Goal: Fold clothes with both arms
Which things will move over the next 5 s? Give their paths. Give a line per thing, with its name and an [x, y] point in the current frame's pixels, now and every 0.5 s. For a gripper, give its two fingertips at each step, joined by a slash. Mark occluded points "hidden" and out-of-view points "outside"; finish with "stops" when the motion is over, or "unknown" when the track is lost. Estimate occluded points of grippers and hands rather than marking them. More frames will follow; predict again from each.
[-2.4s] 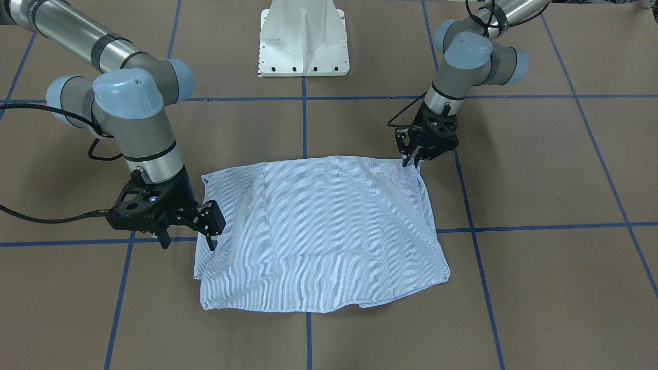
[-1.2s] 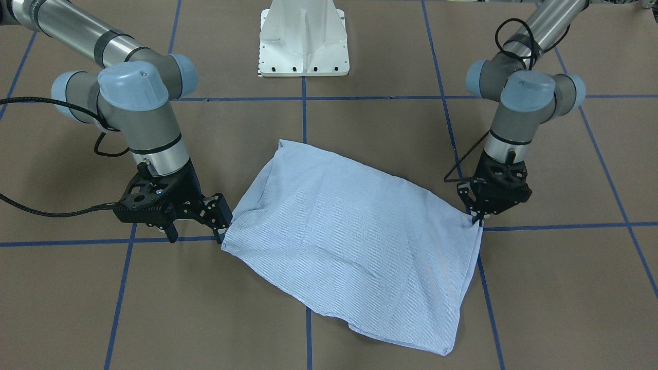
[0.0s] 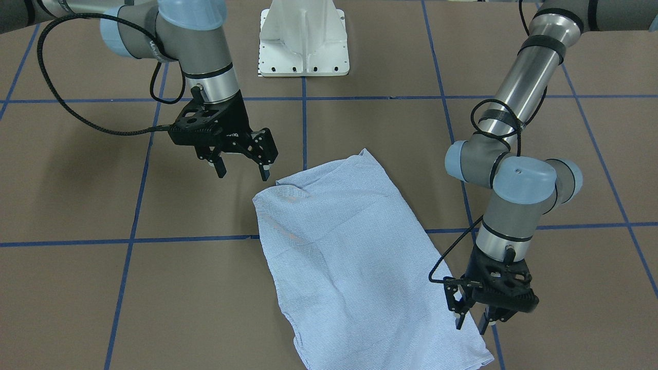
robot's left gripper: [477, 331]/[461, 328] [499, 305]/[454, 292] [499, 300]/[453, 286] [498, 299]/[452, 285] [498, 299]/[452, 285] [497, 299]/[451, 285] [491, 294]/[446, 280] [452, 216]/[415, 199] [410, 159]/[380, 148] [385, 148]/[363, 143] [369, 151]/[355, 149]
robot's right gripper: [266, 178]/[225, 176] [279, 167]/[247, 157] [285, 183]/[257, 169] [292, 200]/[266, 185] [295, 197]/[272, 184] [293, 193]/[285, 188] [294, 188]/[293, 188] [296, 180]/[295, 179] [291, 175]/[291, 174] stops

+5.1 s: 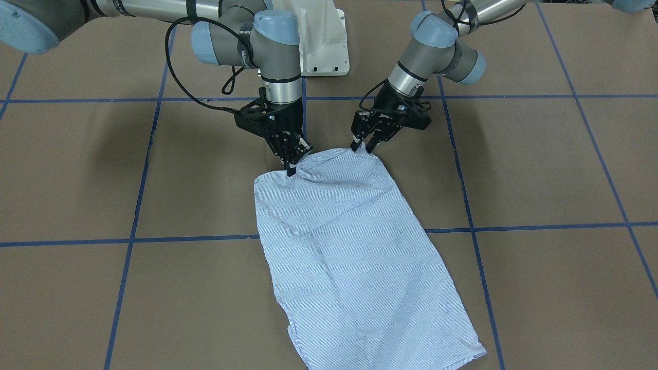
light blue striped shirt: [357, 270] [357, 270] [356, 269] [354, 266] [351, 261] [341, 238] [314, 171] [305, 160] [307, 181] [310, 202] [310, 217]
robot's left gripper: [367, 152]/[353, 150] [367, 152]/[350, 149] [371, 154]/[351, 150] [371, 155]/[353, 152] [357, 152]/[356, 152] [347, 131]/[347, 131] [353, 73]/[352, 73] [350, 63]/[350, 62] [354, 115]/[354, 115] [360, 177]/[360, 177] [363, 224]/[363, 224]
robot's right gripper: [292, 175]/[291, 174] [292, 174]/[291, 174] [292, 173]/[291, 173] [291, 171]/[290, 171] [291, 171]/[290, 171] [279, 147]/[278, 147] [262, 74]/[261, 73] [258, 72]/[257, 72] [277, 130]/[276, 130] [285, 179]/[284, 178] [284, 207]/[283, 207]

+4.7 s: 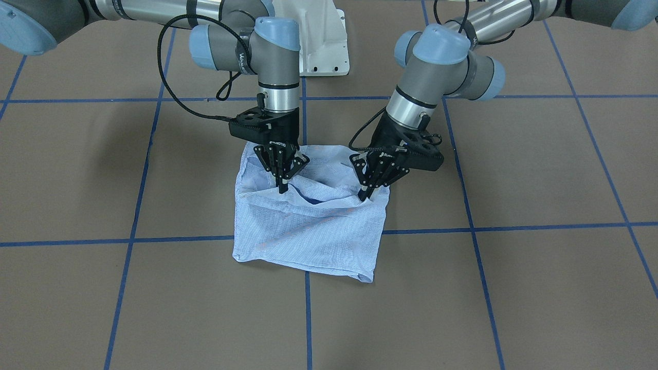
light blue striped shirt: [311, 211] [309, 221] [309, 228] stops
robot's left gripper: [362, 200]/[362, 200] [361, 232]/[360, 232] [363, 254]/[358, 254] [393, 258]/[357, 251] [460, 218]/[414, 205] [617, 164]/[555, 151] outside/[656, 111] outside outside outside/[657, 94] outside
robot's right gripper: [283, 192]/[282, 192] [285, 214]/[284, 214] [281, 228]/[274, 225] [273, 241]/[235, 230] [181, 222]/[130, 218] outside outside outside outside outside outside

